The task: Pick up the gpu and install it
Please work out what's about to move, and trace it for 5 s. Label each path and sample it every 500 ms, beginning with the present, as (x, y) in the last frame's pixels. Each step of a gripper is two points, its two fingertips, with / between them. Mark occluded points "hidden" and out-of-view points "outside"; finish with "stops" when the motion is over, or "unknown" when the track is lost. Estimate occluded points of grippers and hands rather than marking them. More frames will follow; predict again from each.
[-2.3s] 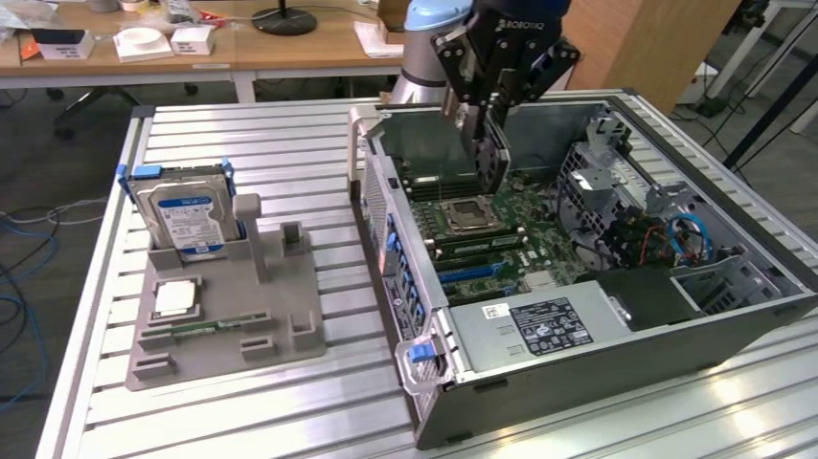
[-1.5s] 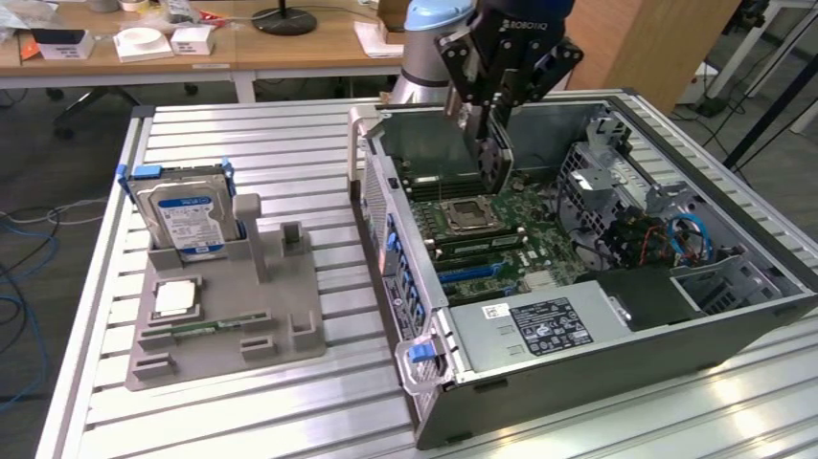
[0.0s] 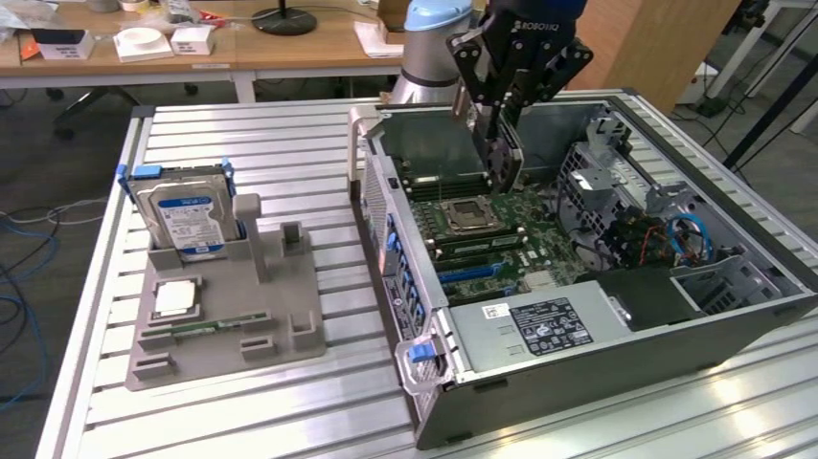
graphics card: (495, 144) (496, 144) (498, 143) (500, 143) (503, 143) (504, 143) (506, 143) (507, 143) (510, 142) stops
gripper: (501, 136)/(486, 136) (503, 135)/(488, 136) (504, 135)/(489, 136) (506, 135)/(491, 136) (508, 135)/(493, 136) (510, 135)/(495, 136) (511, 135)/(496, 136) (513, 135)/(498, 136) (515, 135)/(501, 136) stops

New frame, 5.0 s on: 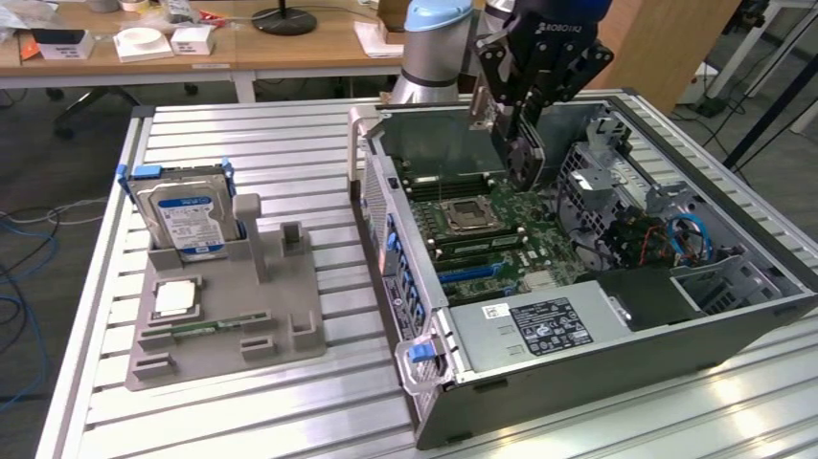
graphics card: (515, 142) (516, 142) (519, 141) (520, 140) (523, 140) (528, 139) (534, 138) stops
gripper: (520, 135)/(505, 135) (522, 135)/(507, 135) (524, 135)/(510, 135) (526, 135)/(512, 135) (528, 135)/(514, 135) (532, 134)/(518, 135) (540, 134)/(525, 134) stops

